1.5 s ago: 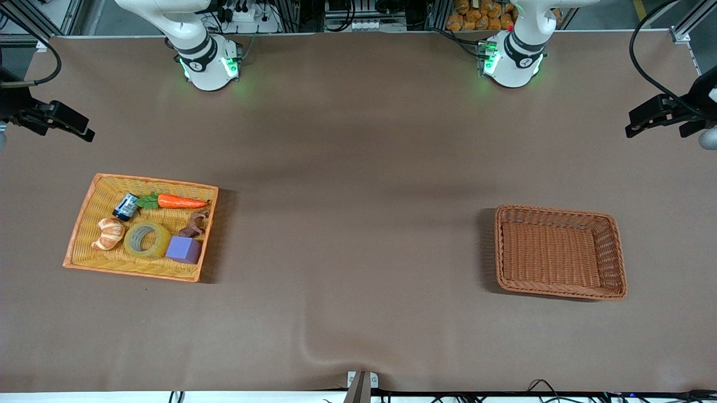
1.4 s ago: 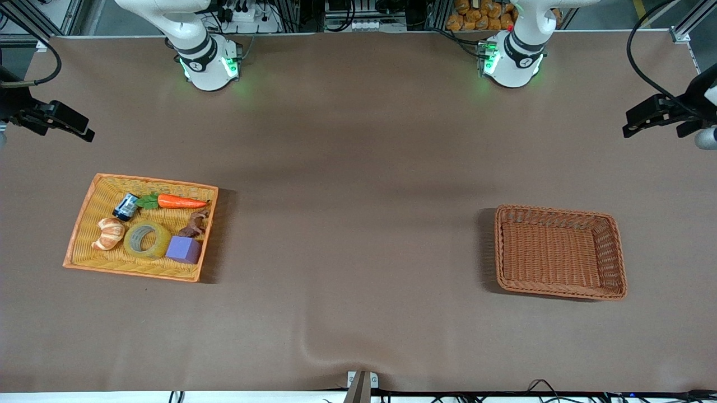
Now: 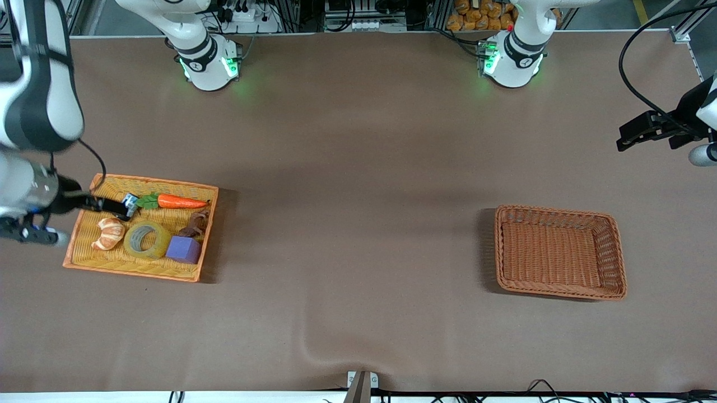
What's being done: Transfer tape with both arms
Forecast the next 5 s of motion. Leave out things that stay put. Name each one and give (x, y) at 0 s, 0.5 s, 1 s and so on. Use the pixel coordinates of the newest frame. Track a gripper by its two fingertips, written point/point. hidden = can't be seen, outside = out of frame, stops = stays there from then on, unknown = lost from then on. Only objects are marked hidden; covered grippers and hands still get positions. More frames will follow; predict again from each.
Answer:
yellow tape roll: (147, 240) (147, 240) (147, 240) (147, 240) (136, 243) (160, 240) (247, 229) (310, 218) (341, 220) stops
robot's left gripper: (620, 148)/(668, 145) (623, 150)/(671, 147) (616, 149)/(665, 147) (617, 149)/(665, 147) (614, 150)/(662, 148) (612, 152)/(660, 150) (609, 156)/(656, 155) (561, 190)/(604, 188) (490, 211)/(527, 205) (413, 215)/(446, 205) (346, 211)/(374, 201)
robot's right gripper: (88, 206)/(124, 212) (103, 236)/(132, 239) (118, 236)/(146, 238) (128, 236)/(144, 237) (118, 244)/(125, 244) (130, 245)/(138, 244) (225, 230)/(232, 229) (292, 214)/(299, 215) (319, 210)/(330, 213) (258, 223)/(289, 233) (185, 237)/(218, 240)

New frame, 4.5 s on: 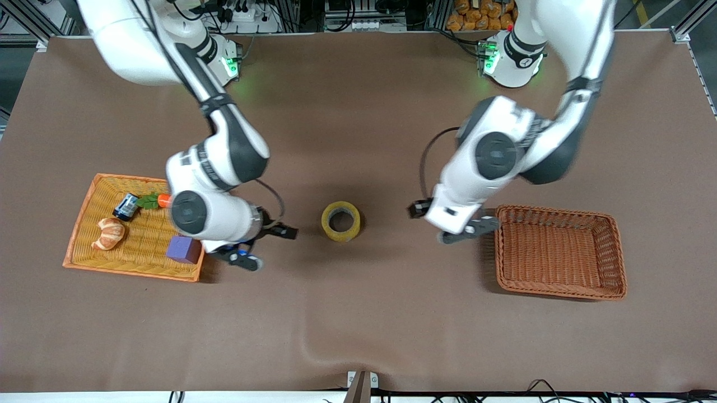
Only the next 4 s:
yellow tape roll: (342, 221) (342, 221) (342, 221) (346, 224) (389, 247) (509, 246) (547, 243) (556, 241) (556, 241)
robot's left gripper: (419, 215)/(453, 205) (346, 210)/(374, 200) (351, 220)/(379, 211) (348, 220)/(368, 214) (401, 245)/(408, 242) (534, 244)/(541, 243) (562, 243)/(573, 242) (562, 245)/(596, 242) (607, 206)/(652, 201)
robot's right gripper: (263, 222)/(293, 231) (189, 238)/(222, 241) (125, 204)/(164, 202) (51, 164)/(94, 163) (38, 146)/(81, 147) stops

